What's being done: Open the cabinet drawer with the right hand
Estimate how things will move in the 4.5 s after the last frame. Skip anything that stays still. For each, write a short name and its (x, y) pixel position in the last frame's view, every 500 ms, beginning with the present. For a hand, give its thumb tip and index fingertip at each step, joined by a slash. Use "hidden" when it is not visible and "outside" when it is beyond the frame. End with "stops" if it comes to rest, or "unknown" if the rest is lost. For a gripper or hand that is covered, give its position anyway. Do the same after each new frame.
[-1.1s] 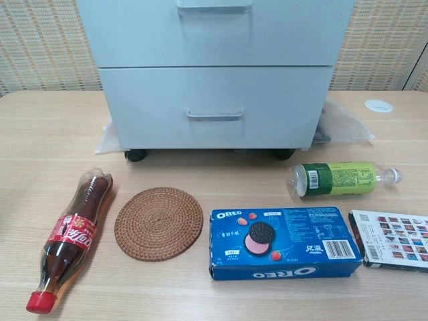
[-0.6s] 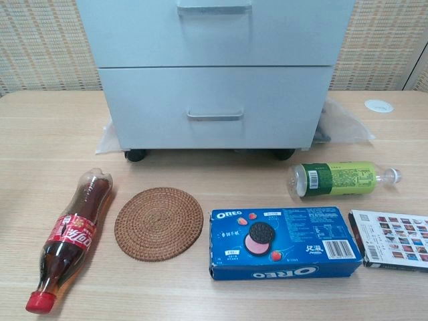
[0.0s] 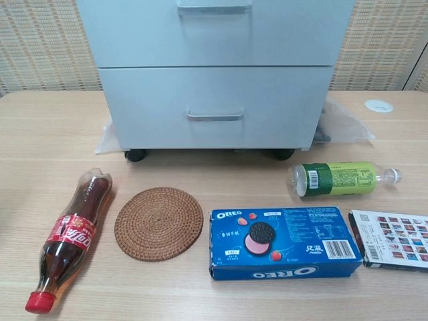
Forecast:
light gray cabinet drawer: (215, 107) (215, 107) (215, 107) (215, 107) (215, 107) (215, 108) (215, 116) (216, 126) (217, 135) (217, 136)
right robot hand: outside (381, 122)/(338, 92) (323, 133)/(283, 101) (281, 144)/(244, 115) (274, 142)/(237, 114) (267, 144)/(233, 115) (277, 159)/(236, 128) (290, 180)/(239, 147) (305, 200)/(245, 165) (318, 219)/(252, 183)

